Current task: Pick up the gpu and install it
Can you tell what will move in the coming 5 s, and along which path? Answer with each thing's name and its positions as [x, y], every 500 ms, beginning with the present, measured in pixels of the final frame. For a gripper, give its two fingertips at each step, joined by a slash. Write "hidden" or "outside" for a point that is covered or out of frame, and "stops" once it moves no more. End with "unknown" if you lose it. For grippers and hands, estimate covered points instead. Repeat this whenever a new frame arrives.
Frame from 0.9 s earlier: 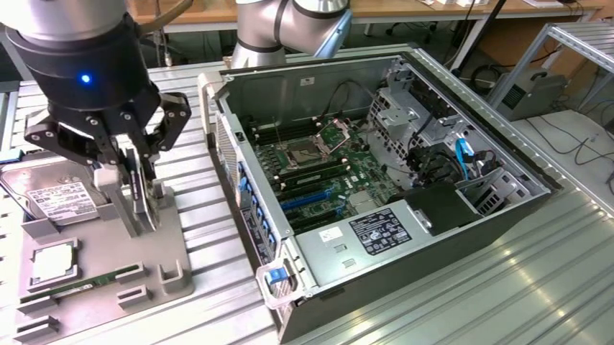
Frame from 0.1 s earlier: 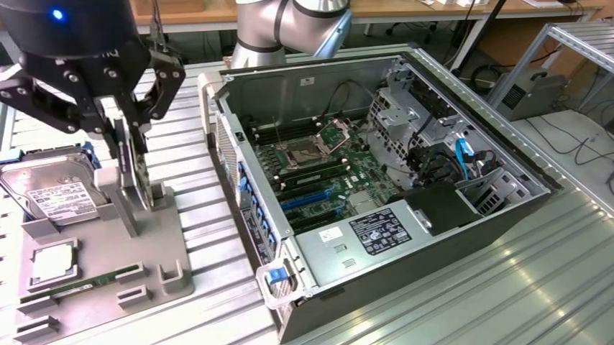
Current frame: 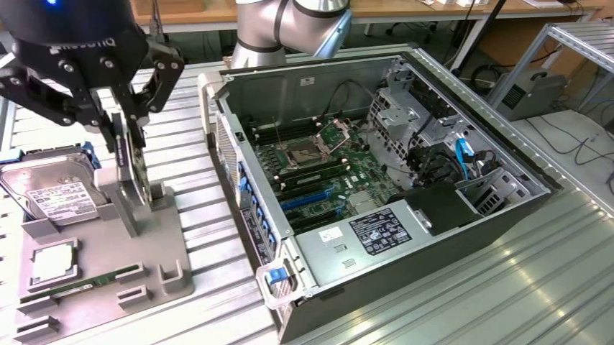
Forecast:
black graphics card: [129, 150] [122, 133] [118, 121] [115, 114] [132, 111] [149, 107] [175, 103] [204, 99] [220, 96] [242, 93] [256, 92]
black two-finger gripper: [112, 151]/[140, 146] [105, 135]/[135, 129] [101, 124]/[131, 118] [98, 117]/[129, 111] [116, 114]/[146, 109] [133, 111]/[162, 107] [159, 107]/[186, 104] [188, 103]/[213, 100] [203, 101]/[228, 97] [226, 98]/[250, 94] [239, 96]/[263, 92]

